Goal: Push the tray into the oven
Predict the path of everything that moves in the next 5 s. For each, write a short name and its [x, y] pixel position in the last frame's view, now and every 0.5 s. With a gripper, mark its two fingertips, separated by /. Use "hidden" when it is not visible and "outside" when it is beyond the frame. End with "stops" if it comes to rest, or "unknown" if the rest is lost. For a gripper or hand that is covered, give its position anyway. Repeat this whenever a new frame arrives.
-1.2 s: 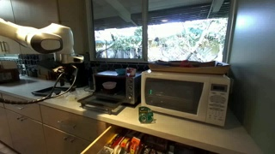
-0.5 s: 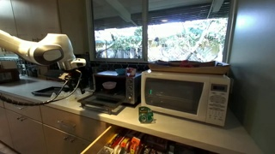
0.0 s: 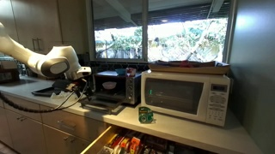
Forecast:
dark oven tray: [109, 92] [109, 92] [109, 92] [109, 92] [110, 92] [111, 91] [113, 90] [115, 89] stops
pink bowl: [109, 85] [109, 85] [109, 85] [109, 85] [111, 84] [112, 84] [114, 83] [116, 82] stops
gripper: [90, 100]/[80, 97] [95, 98]/[86, 96] [98, 99]/[88, 97] [101, 99]/[92, 97] [105, 96]/[96, 95] [109, 93]/[100, 92] [110, 93]/[102, 92] [113, 91]/[105, 90] [118, 90]/[110, 90] [114, 89]/[105, 89] [107, 87]/[97, 86]

